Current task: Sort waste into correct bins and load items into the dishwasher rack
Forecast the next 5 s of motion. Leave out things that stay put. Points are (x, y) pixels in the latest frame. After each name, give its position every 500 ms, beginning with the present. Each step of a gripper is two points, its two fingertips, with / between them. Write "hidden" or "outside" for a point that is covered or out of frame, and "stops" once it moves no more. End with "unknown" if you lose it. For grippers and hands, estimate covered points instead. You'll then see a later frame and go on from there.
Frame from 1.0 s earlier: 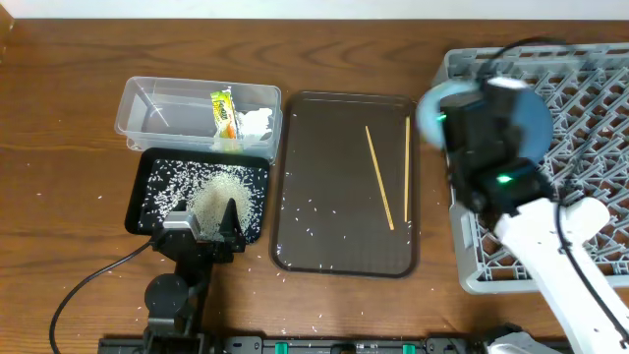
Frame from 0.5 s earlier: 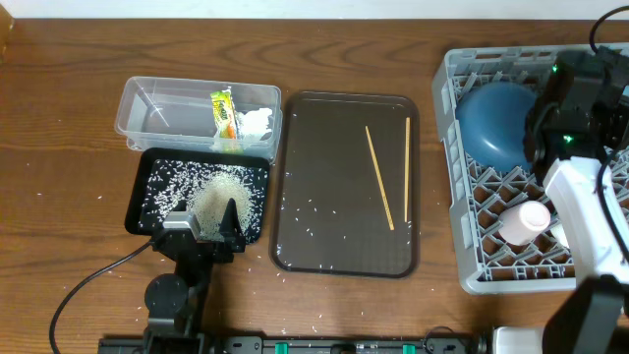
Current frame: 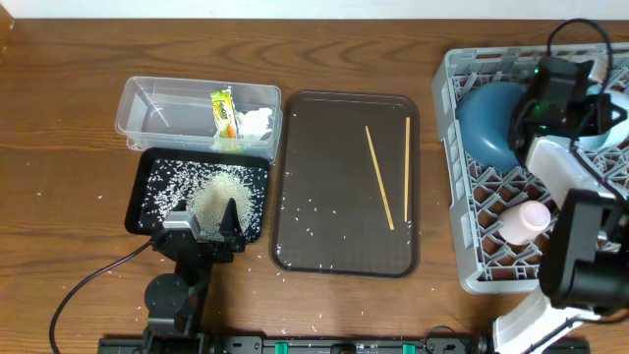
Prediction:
light blue bowl: (605, 120) (587, 125) (568, 131) stops
wooden chopstick: (379, 178) (379, 178) (379, 178) (379, 178) (381, 175) (429, 146) (475, 120) (467, 127) (461, 132) stops
robot's right gripper: (626, 113)/(626, 113) (553, 99)/(601, 88) (445, 119)/(487, 110) (366, 180)/(387, 176) (378, 185)/(378, 185) (451, 122)/(451, 122) (474, 138)/(474, 138) (403, 151)/(436, 145) (395, 164)/(412, 165) (395, 169)/(409, 170) (401, 172)/(401, 172)

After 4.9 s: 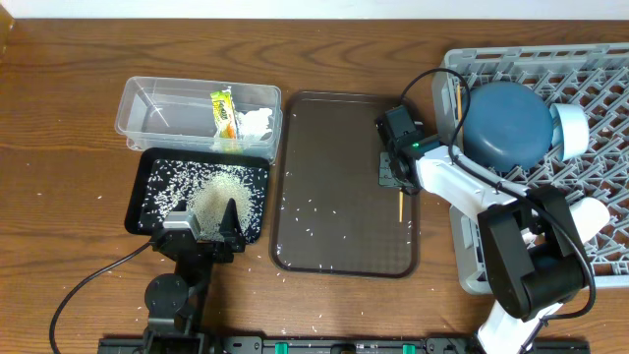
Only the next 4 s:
wooden chopstick: (401, 170) (411, 140) (456, 127) (467, 127) stops
robot's right gripper: (401, 173)/(401, 173) (429, 118)/(429, 118) (470, 125)/(475, 125) (461, 123)/(491, 121) (415, 206)/(463, 174) (452, 230)/(512, 205) (467, 218)/(527, 210) (452, 205)/(506, 197) (451, 204)/(505, 196)

